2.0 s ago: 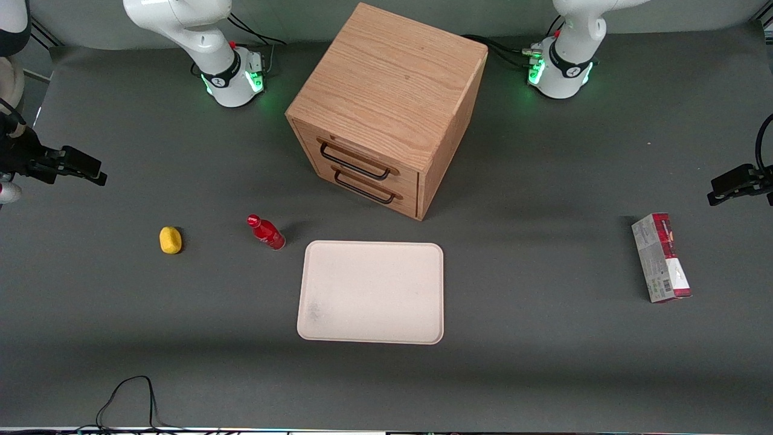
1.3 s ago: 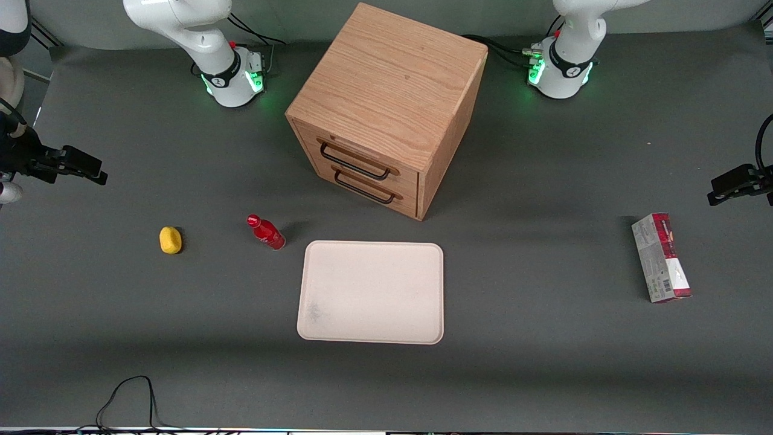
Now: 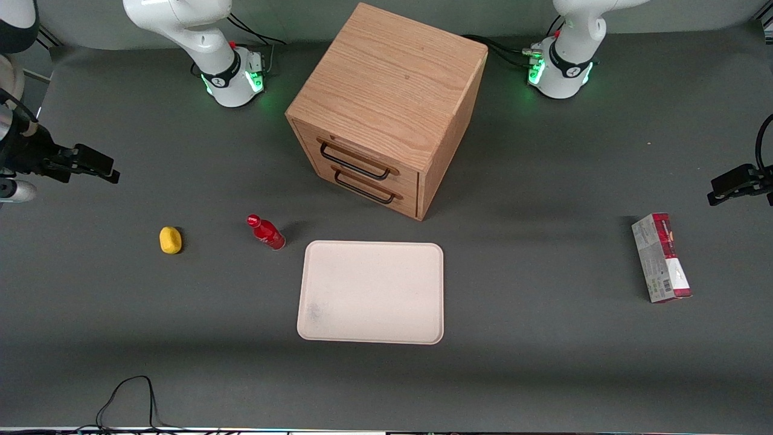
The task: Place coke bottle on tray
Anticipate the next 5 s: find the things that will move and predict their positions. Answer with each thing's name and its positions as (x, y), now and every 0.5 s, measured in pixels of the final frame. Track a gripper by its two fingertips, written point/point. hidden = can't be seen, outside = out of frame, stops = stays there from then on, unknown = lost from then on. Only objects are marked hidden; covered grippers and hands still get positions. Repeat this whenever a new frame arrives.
gripper: (71, 179)/(116, 180) (119, 174)/(164, 175) (186, 162)/(231, 163) (177, 156)/(221, 157) (193, 171)/(235, 172) (214, 202)/(253, 204) (229, 216)/(264, 218) (233, 222)/(268, 223) (237, 228)/(271, 229) stops

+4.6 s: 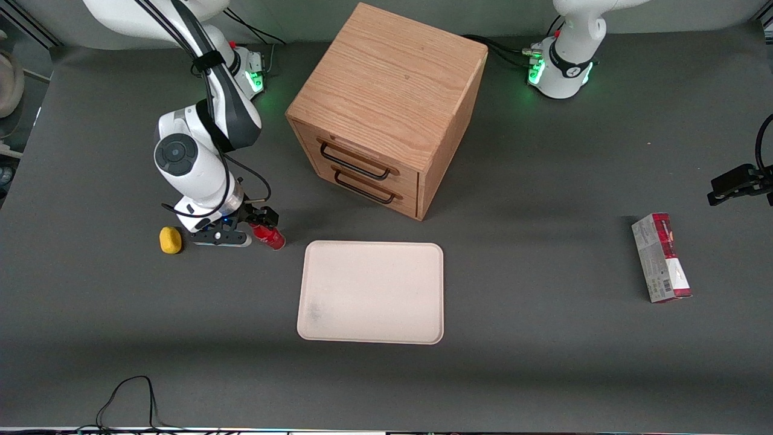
red coke bottle: (267, 233) (266, 233) (266, 232) (252, 224) (228, 198) (241, 212) (262, 234) (282, 260) (301, 290) (310, 299) (313, 301)
gripper: (237, 226)/(271, 228) (243, 227)/(267, 228) (250, 226)/(261, 226) (237, 222)/(250, 222) (203, 190)/(218, 191) (194, 185)/(210, 185) (242, 226)/(258, 226) (259, 254)/(274, 253) (283, 288)/(296, 287) (295, 298)/(308, 298) (299, 301)/(312, 300)

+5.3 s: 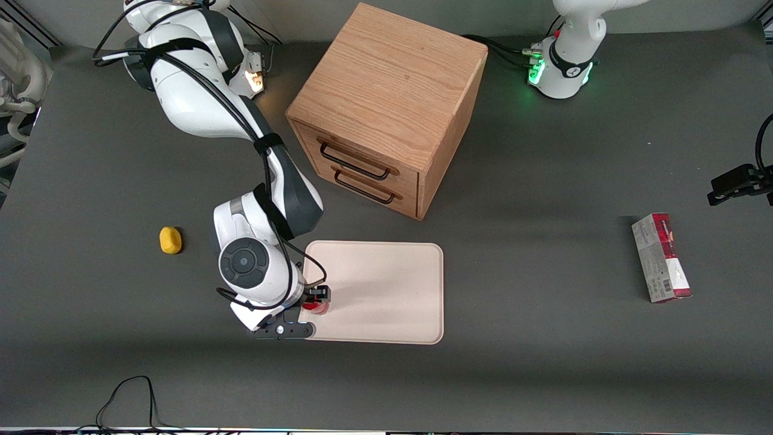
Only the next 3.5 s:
gripper: (290, 301)/(320, 300) (284, 285)/(324, 284) (225, 211)/(270, 211) (162, 207)/(206, 208) (98, 193)/(140, 194) (72, 183)/(115, 184) (63, 183)/(109, 181) (62, 181)/(107, 180)

